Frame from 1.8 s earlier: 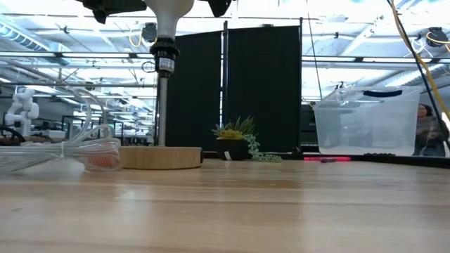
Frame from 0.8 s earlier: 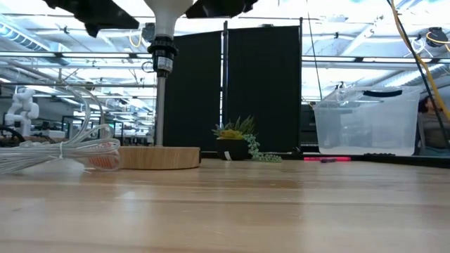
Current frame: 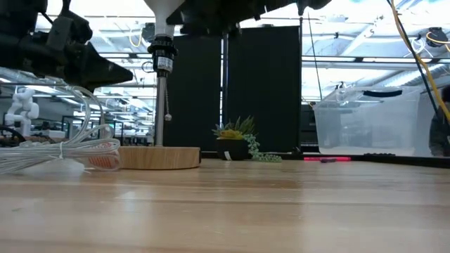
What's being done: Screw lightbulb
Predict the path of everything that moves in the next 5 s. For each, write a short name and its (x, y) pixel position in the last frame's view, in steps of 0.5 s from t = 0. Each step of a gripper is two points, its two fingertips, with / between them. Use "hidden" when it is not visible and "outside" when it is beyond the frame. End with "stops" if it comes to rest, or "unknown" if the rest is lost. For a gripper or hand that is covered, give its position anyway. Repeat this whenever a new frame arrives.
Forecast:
robot's left gripper: (130, 78)/(130, 77) (135, 79)/(132, 69) (150, 84)/(147, 76) (175, 95)/(174, 88) (188, 103)/(188, 101) (188, 103)/(188, 103) (188, 102)/(189, 101) stops
robot's right gripper: (168, 22)/(180, 31) (166, 20)/(179, 29) (166, 21)/(180, 30) (166, 20)/(179, 30) (166, 17)/(179, 27) (166, 18)/(179, 28) (165, 16)/(177, 29) (165, 21)/(177, 33) (164, 9)/(178, 25) (164, 4)/(177, 19) outside/(168, 15)

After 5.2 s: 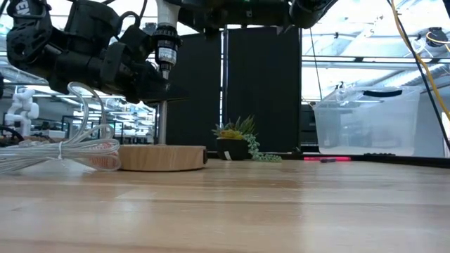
white lightbulb: (169, 2) (169, 2) (171, 2) (172, 1) (175, 1) (181, 2) (180, 4) (178, 10) (176, 13) (175, 13) (174, 9)
robot's right gripper: outside/(165, 9) outside/(165, 8) outside outside outside outside/(176, 6) (192, 17)/(192, 33) (184, 20)/(196, 33) (172, 22)/(190, 37) (159, 22)/(173, 34) (157, 26)/(164, 35)

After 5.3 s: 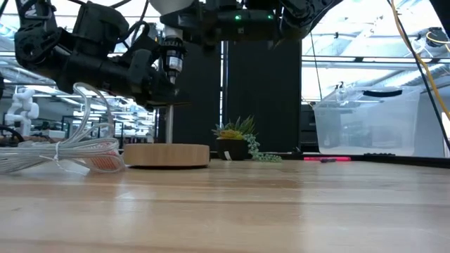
white lightbulb: (174, 7) (186, 3) (181, 4) (181, 8) (178, 12) (177, 13) (174, 11) (174, 6) (182, 5) stops
robot's left gripper: (193, 103)/(193, 103) (192, 99)/(192, 98) (193, 102)/(192, 101) (194, 101)/(194, 101) (192, 102)/(193, 102) (192, 102)/(192, 102) (193, 102)/(193, 101) (194, 102)/(193, 102) (192, 103)/(192, 102) (198, 115)/(198, 114) (201, 109)/(201, 109)
robot's right gripper: (159, 21)/(162, 30) (175, 7)/(170, 15) (179, 1)/(172, 19) (184, 8)/(185, 25) (175, 25)/(193, 37) (166, 19)/(182, 32) (163, 23)/(173, 31) (159, 20)/(163, 29) (174, 11)/(170, 19) (173, 6)/(167, 19) (160, 13)/(162, 28)

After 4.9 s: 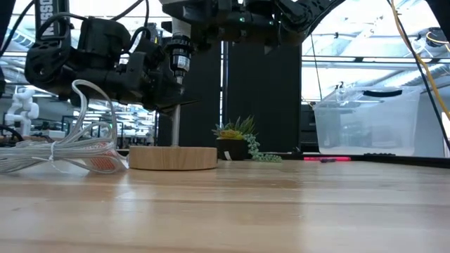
robot's right gripper: (163, 9)/(162, 24) (164, 10)/(170, 23) (185, 21)/(191, 34) (195, 15)/(209, 27) (167, 29)/(186, 38) (160, 33)/(171, 38) (155, 29)/(162, 35) (160, 22)/(162, 29) (170, 15)/(167, 21) (170, 9)/(167, 19) (185, 11)/(182, 25)

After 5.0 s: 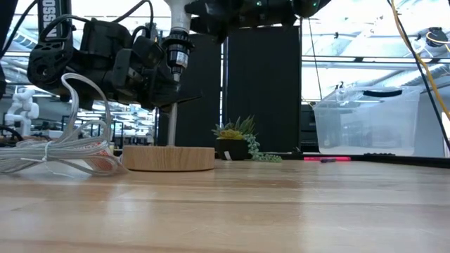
lamp with round wooden base: (173, 106) (173, 106) (176, 108) (179, 108) (179, 108) (179, 108) (178, 108) (178, 108) (177, 107) (183, 106) (187, 106)
white lightbulb: (183, 3) (183, 3) (184, 4) (184, 7) (182, 8) (178, 8) (177, 7) (179, 5) (186, 4) (192, 2) (197, 2)
robot's left gripper: (196, 109)/(196, 108) (197, 110)/(197, 109) (199, 111)/(199, 110) (200, 113)/(200, 113) (200, 114)/(200, 114) (200, 114)/(200, 114) (200, 114)/(200, 114) (199, 114)/(199, 114) (198, 113)/(198, 112) (209, 112)/(208, 111) (210, 113)/(210, 113)
robot's right gripper: (185, 11)/(182, 25) (209, 40)/(209, 50) (209, 18)/(217, 32) (175, 17)/(193, 30) (170, 10)/(190, 22) (168, 16)/(182, 24) (164, 20)/(177, 26) (168, 15)/(174, 22) (179, 10)/(177, 18) (186, 0)/(180, 9) (187, 1)/(179, 14)

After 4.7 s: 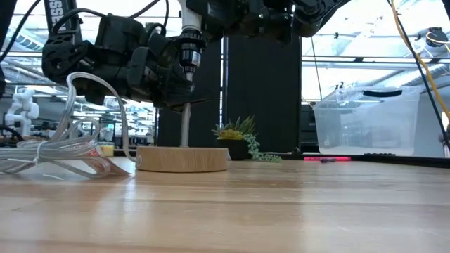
robot's right gripper: (185, 1)/(179, 11) outside/(189, 10) outside/(206, 11) (195, 16)/(209, 28) (176, 19)/(200, 28) (177, 17)/(190, 23) (173, 13)/(184, 19) (170, 16)/(175, 22) (174, 9)/(173, 16) (179, 1)/(175, 8) outside/(178, 15)

